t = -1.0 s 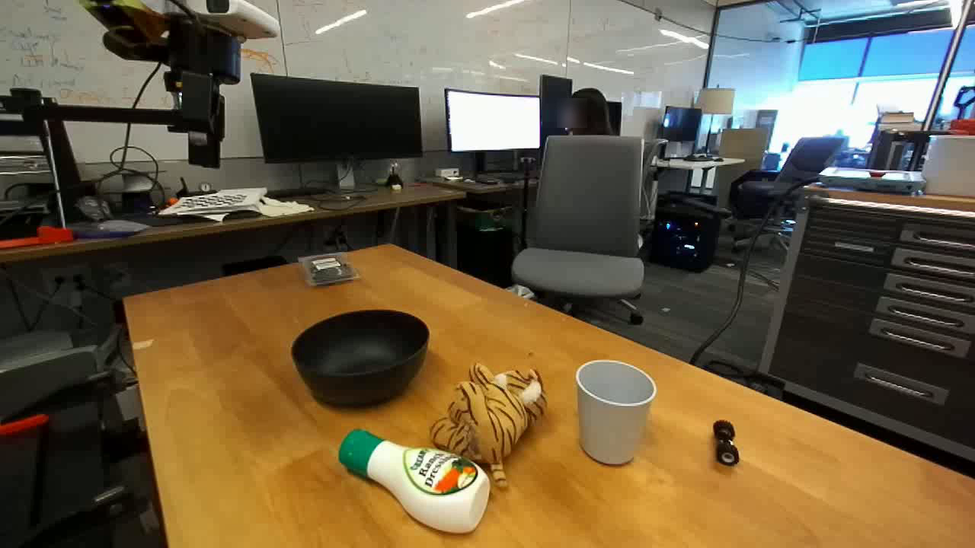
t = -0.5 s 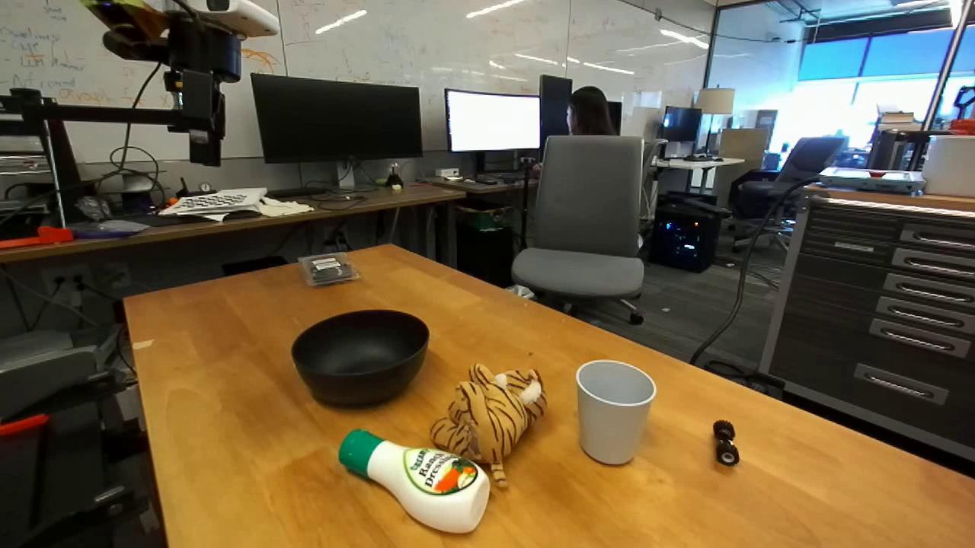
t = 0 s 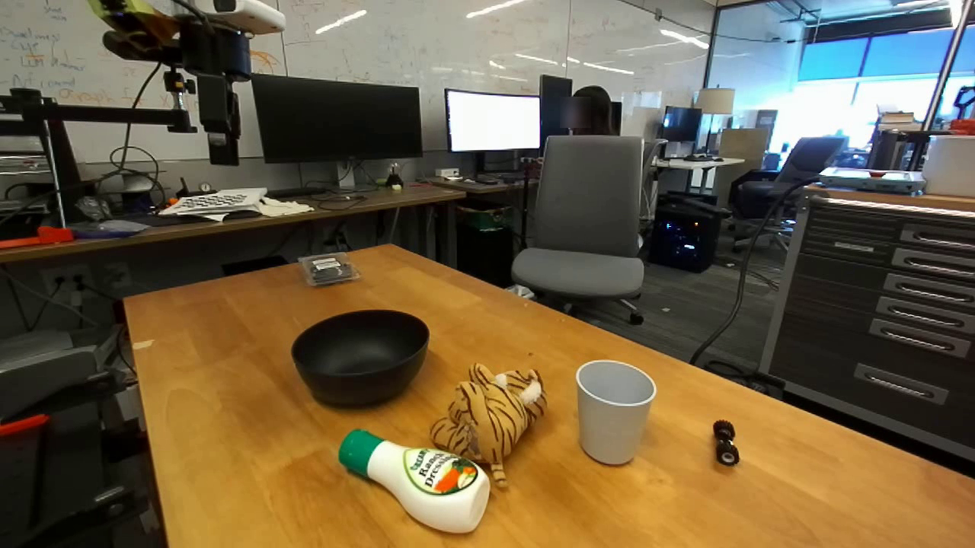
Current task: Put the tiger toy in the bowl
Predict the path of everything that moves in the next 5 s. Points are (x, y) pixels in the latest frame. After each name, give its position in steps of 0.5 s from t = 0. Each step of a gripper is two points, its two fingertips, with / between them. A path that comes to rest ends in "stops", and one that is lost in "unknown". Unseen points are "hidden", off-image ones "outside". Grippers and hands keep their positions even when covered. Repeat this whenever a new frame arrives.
gripper: (220, 163)/(228, 165) (288, 157)/(299, 154) (345, 145)/(359, 141) (403, 157)/(418, 154) (456, 179)/(459, 177) (475, 243)/(469, 234) (466, 298)/(459, 283) (469, 363)/(463, 338) (477, 391)/(466, 363) (479, 388)/(476, 379) (478, 384)/(477, 382)

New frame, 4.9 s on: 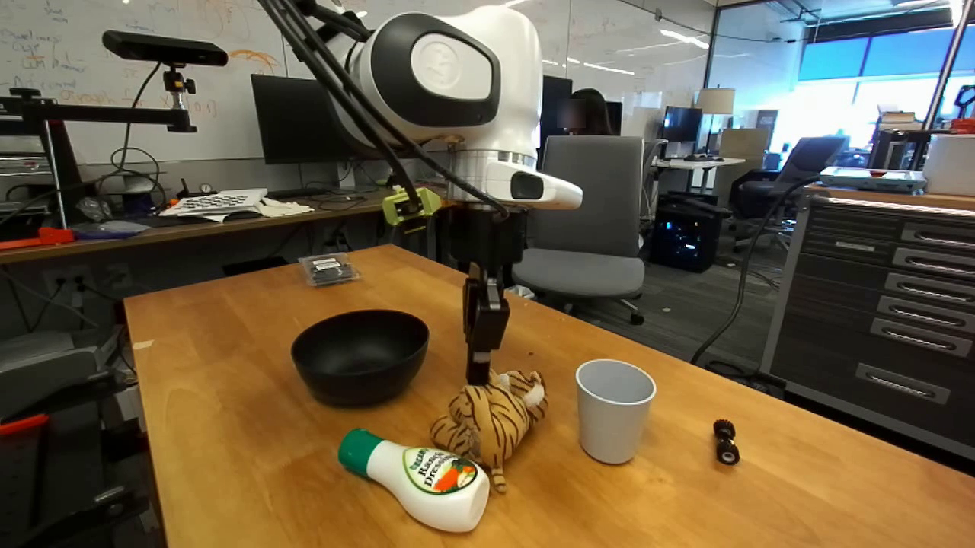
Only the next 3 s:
plush tiger toy: (492, 422) (481, 382) (431, 297) (373, 272) (355, 296) (355, 339) (359, 352)
gripper: (478, 384)/(477, 382) (470, 353)/(470, 351) (424, 265)/(424, 264) (354, 237)/(353, 236) (342, 266)/(341, 265) (345, 304)/(344, 303) (359, 315)/(355, 309)

